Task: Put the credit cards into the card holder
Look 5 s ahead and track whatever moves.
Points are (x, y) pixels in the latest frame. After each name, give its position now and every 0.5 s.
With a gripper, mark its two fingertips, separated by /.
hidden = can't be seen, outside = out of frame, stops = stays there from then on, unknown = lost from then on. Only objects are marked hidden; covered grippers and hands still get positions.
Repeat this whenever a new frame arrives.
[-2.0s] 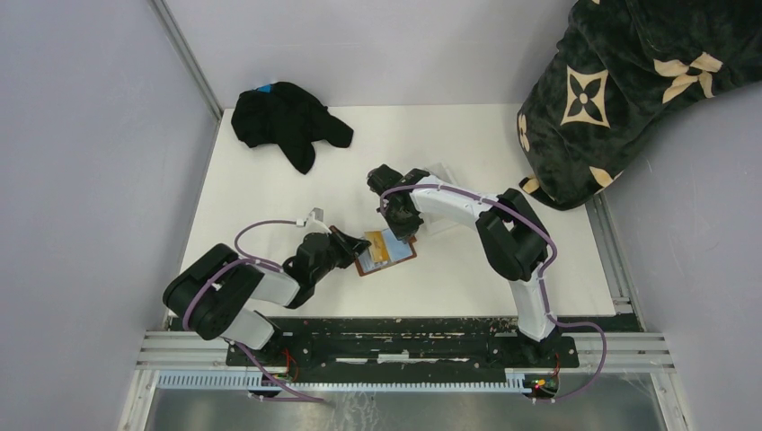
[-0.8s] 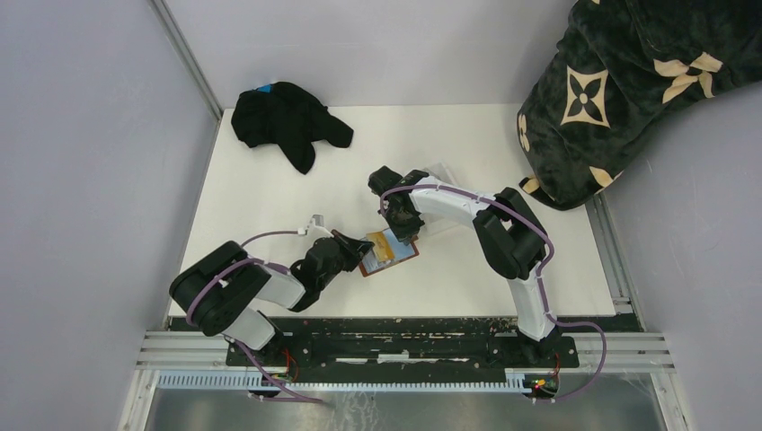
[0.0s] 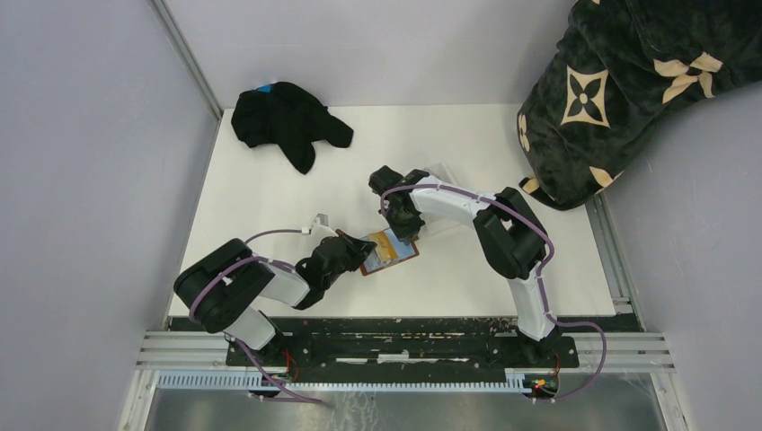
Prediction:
gold credit card: (383, 248) (387, 246) (394, 246) (399, 246) (400, 248) (401, 249) (398, 250) stops
robot's left gripper: (374, 242)/(374, 242) (378, 243)/(378, 243) (383, 242)/(383, 242) (393, 241)/(394, 240) (394, 241)/(400, 237) (388, 245)/(396, 241) (385, 248)/(393, 244) stops
robot's right gripper: (407, 242)/(407, 242) (407, 242)/(407, 242) (407, 242)/(407, 242) (410, 243)/(411, 243) (405, 241)/(415, 237) (411, 247)/(424, 242) (412, 252)/(425, 247) (411, 256)/(425, 251) (414, 244)/(427, 238) (415, 236)/(428, 231) (415, 231)/(428, 227)

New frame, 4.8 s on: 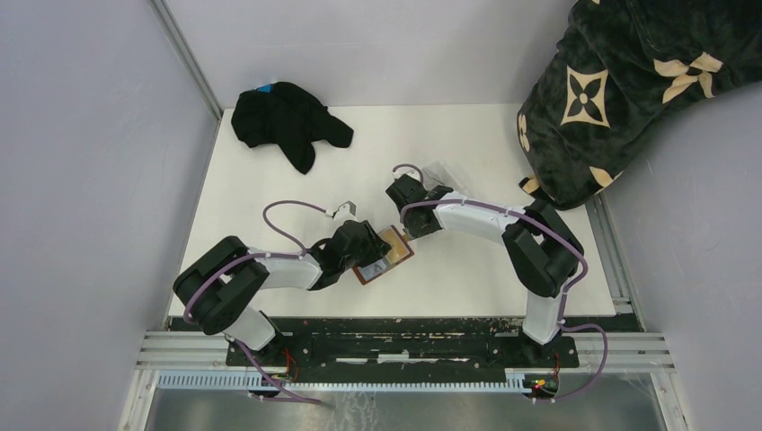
robot's left gripper: (379, 250)/(389, 245) (379, 250)/(388, 246) (383, 247)/(391, 244) (383, 246)/(391, 243) (385, 244)/(392, 241) (384, 244)/(393, 241) (374, 243)/(385, 240) (346, 255)/(357, 251) (354, 253)/(365, 249) stops
robot's right gripper: (417, 232)/(430, 227) (408, 240)/(421, 238) (400, 246)/(413, 247) (399, 245)/(409, 248) (397, 246)/(406, 249) (401, 248)/(401, 248) stops

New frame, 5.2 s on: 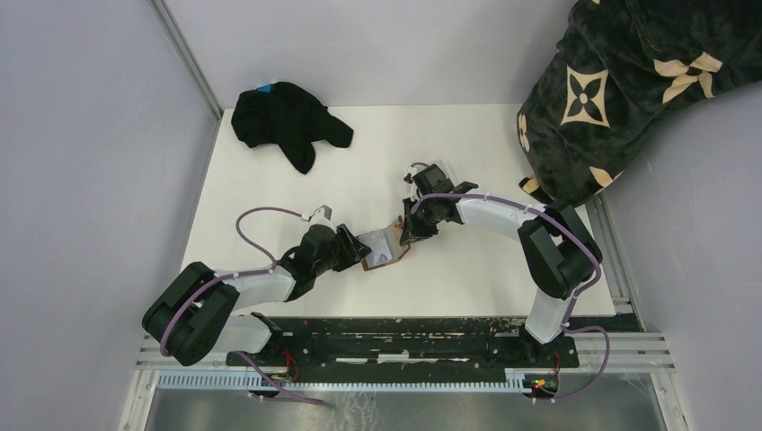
robot's left gripper: (359, 253)/(370, 248) (361, 248)/(372, 243) (369, 235)/(379, 230) (373, 237)/(383, 232) (352, 248)/(366, 242) (346, 264)/(368, 254) (350, 259)/(370, 248) (352, 256)/(371, 246) (364, 242)/(380, 232) (373, 237)/(388, 229) (381, 241)/(397, 233)

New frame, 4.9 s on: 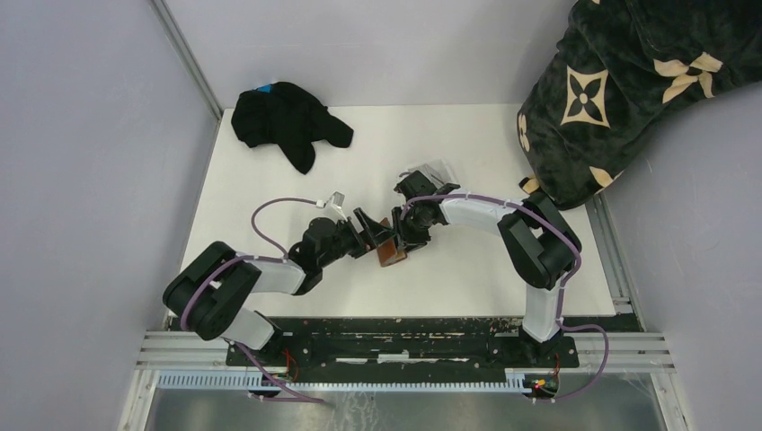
brown leather card holder: (389, 245) (395, 239) (398, 235) (398, 232) (396, 228) (394, 223) (389, 218) (382, 219) (376, 217) stops
robot's left gripper: (381, 239)/(396, 231) (383, 242)/(399, 234) (388, 237)/(404, 228) (390, 233)/(406, 224) (387, 231)/(403, 221) (389, 229)/(405, 220) (389, 227)/(404, 217) (376, 221)/(392, 210) (366, 217)/(383, 206) (360, 216)/(379, 204) (354, 214)/(374, 201)
robot's right gripper: (394, 252)/(402, 252) (402, 244)/(411, 243) (404, 241)/(416, 236) (404, 234)/(418, 228) (405, 228)/(417, 222) (407, 218)/(420, 212) (399, 207)/(411, 202) (392, 212)/(404, 207) (386, 209)/(395, 205) (383, 200)/(383, 200) (384, 200)/(384, 200)

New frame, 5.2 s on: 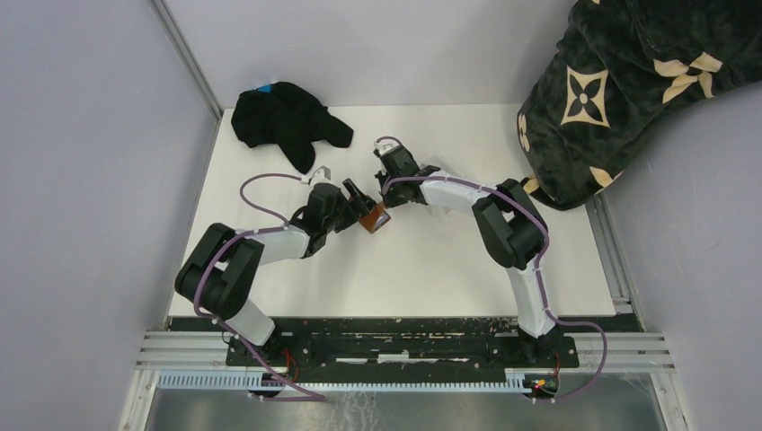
robot's left gripper: (353, 214)/(373, 202) (353, 217)/(373, 205) (362, 219)/(384, 208) (361, 212)/(383, 202) (355, 220)/(376, 211) (358, 225)/(377, 218) stops
robot's right gripper: (387, 202)/(387, 202) (393, 210)/(393, 210) (397, 215)/(397, 215) (399, 216)/(399, 216) (399, 216)/(399, 216) (400, 216)/(400, 216) (402, 215)/(402, 215) (403, 213)/(407, 212) stops

